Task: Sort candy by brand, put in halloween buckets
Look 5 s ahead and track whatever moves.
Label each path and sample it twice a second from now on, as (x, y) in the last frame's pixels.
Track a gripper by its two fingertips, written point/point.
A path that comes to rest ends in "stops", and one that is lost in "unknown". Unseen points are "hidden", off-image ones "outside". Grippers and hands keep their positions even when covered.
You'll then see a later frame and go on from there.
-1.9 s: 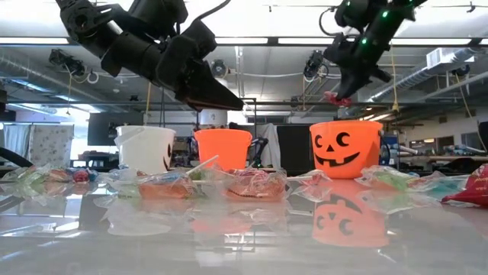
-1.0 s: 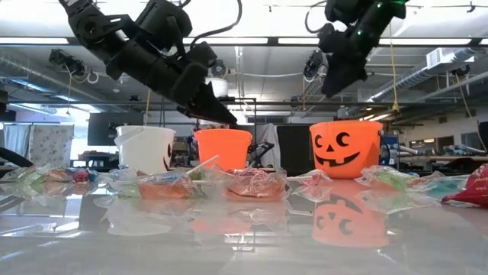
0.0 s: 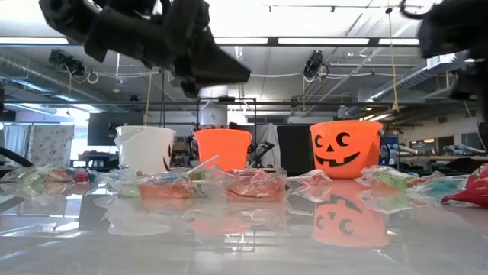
red Skittles packet: hidden hidden hidden (437, 125) (348, 91) (344, 120) hidden hidden hidden hidden hidden
robot's left gripper: (249, 76)/(250, 71) (246, 67)/(248, 62) (246, 68)/(248, 62) (251, 47)/(252, 41) (260, 63)/(261, 58) (250, 76)/(252, 72) (251, 79)/(253, 75) (245, 98)/(249, 95) (241, 111)/(244, 109) (243, 108)/(246, 106) (245, 103)/(248, 101)
robot's right gripper: outside outside outside (396, 107)/(395, 107) (343, 91)/(343, 91) (339, 121)/(342, 120) (330, 101)/(336, 100) (320, 106)/(323, 109) (388, 122)/(387, 127) outside outside

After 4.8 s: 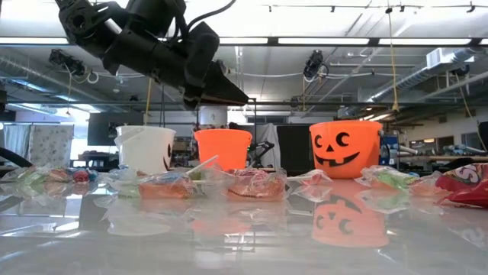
red Skittles packet: hidden hidden hidden (426, 121) (322, 176) (317, 171) (313, 167) (308, 145) (304, 95) (298, 83) (297, 89)
red Skittles packet: (465, 179) (465, 179) (459, 161) (407, 107) (298, 168) (299, 171) (301, 173) (302, 175) stops
red Skittles packet: (474, 194) (474, 194) (471, 192) (456, 184) stops
robot's left gripper: (246, 103)/(248, 100) (245, 103)/(248, 101) (245, 103)/(248, 101) (245, 104)/(248, 101) (245, 105)/(247, 102) (243, 110)/(245, 108) (242, 111)/(244, 109) (247, 102)/(249, 99) (243, 91)/(245, 88) (221, 97)/(222, 92) (219, 101)/(219, 96)
robot's right gripper: outside outside outside (406, 114)/(405, 115) (340, 145)/(342, 140) (328, 171)/(326, 171) (337, 199)/(334, 194) (313, 137)/(313, 138) (302, 76)/(302, 77) (291, 87)/(291, 88) (298, 91)/(298, 92)

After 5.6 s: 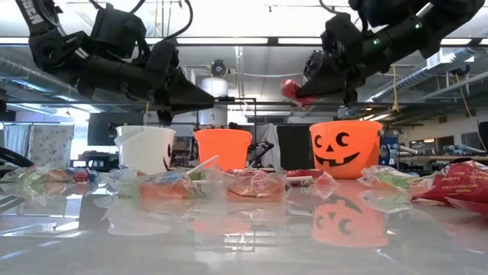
red Skittles packet: (298, 92) (320, 103) (335, 119) hidden hidden hidden hidden hidden hidden hidden hidden
red Skittles packet: (304, 176) (304, 176) (304, 176) (304, 176) (304, 176) (304, 176) (304, 176) (304, 176) (300, 173) (305, 136) (320, 89)
robot's left gripper: (214, 105)/(215, 101) (203, 90)/(204, 85) (203, 110)/(204, 106) stops
robot's right gripper: (298, 97)/(298, 98) (322, 99)/(323, 100) (334, 115)/(338, 117) (317, 92)/(316, 101) (310, 147)/(307, 150) (308, 176)/(307, 176) (288, 88)/(288, 88) (297, 133)/(296, 136) (292, 184)/(292, 184) (288, 113)/(288, 114) (335, 98)/(336, 98)

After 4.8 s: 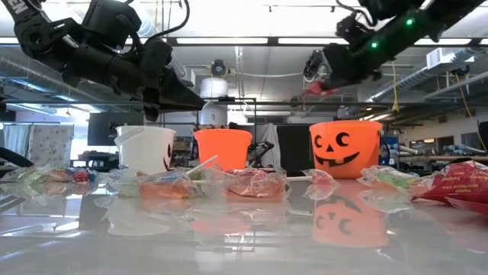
red Skittles packet: (456, 184) (456, 184) (456, 184) (456, 184) (463, 186) (423, 136) (343, 70) (317, 82) (338, 121) hidden hidden
robot's left gripper: (203, 108)/(204, 104) (203, 108)/(204, 104) (201, 112)/(203, 109) (197, 119)/(199, 117) (188, 133)/(190, 131) (178, 143)/(180, 141) (178, 142)/(179, 140) (176, 144)/(176, 144) (185, 127)/(186, 128) (191, 117)/(193, 116) (198, 104)/(199, 102)
robot's right gripper: (322, 89)/(323, 89) (344, 109)/(350, 108) (342, 111)/(345, 116) (399, 105)/(382, 118) outside/(430, 177) (452, 135)/(448, 137) (306, 56)/(306, 56) (313, 82)/(313, 82) (332, 111)/(335, 110) (314, 85)/(316, 89) (329, 70)/(324, 80)

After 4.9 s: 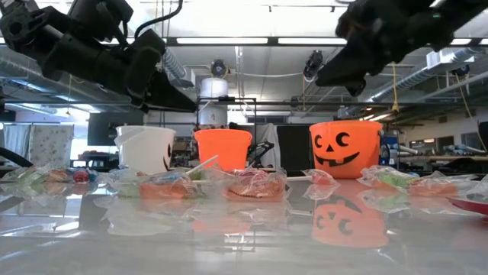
red Skittles packet: (474, 205) (474, 205) (474, 205) (471, 209) (468, 212) (335, 45) (332, 77) hidden hidden hidden hidden
robot's left gripper: (196, 109)/(198, 107) (205, 79)/(206, 78) (212, 65)/(213, 64) (212, 70)/(213, 69) (211, 76)/(210, 73) (210, 79)/(210, 75) (210, 78)/(210, 73) (210, 78)/(210, 72) (210, 79)/(210, 75) (214, 71)/(214, 68) (214, 70)/(215, 67)
robot's right gripper: (318, 76)/(316, 84) (440, 73)/(418, 94) outside outside outside (329, 49)/(329, 50) (327, 81)/(329, 81) (332, 104)/(339, 104) (345, 94)/(352, 101) (454, 83)/(457, 100) outside

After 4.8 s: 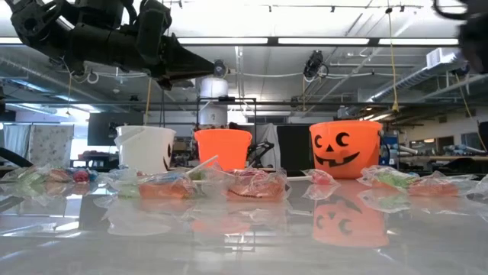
red Skittles packet: hidden hidden (433, 89) (374, 80) hidden hidden hidden hidden hidden hidden hidden
green candy in clear wrapper: (483, 188) (483, 188) (471, 182) (463, 180) stops
robot's left gripper: (214, 70)/(215, 67) (214, 70)/(215, 67) (215, 69)/(215, 66) (215, 69)/(215, 65) (215, 69)/(215, 66) (212, 78)/(213, 75) (206, 98)/(207, 96) (206, 96)/(208, 94) (218, 59)/(219, 54) (232, 20)/(229, 13) (232, 20)/(229, 13)
robot's right gripper: outside outside outside (357, 75)/(357, 75) (340, 92)/(340, 93) (338, 97)/(345, 99) (362, 104)/(367, 113) (446, 110)/(445, 123) outside outside outside

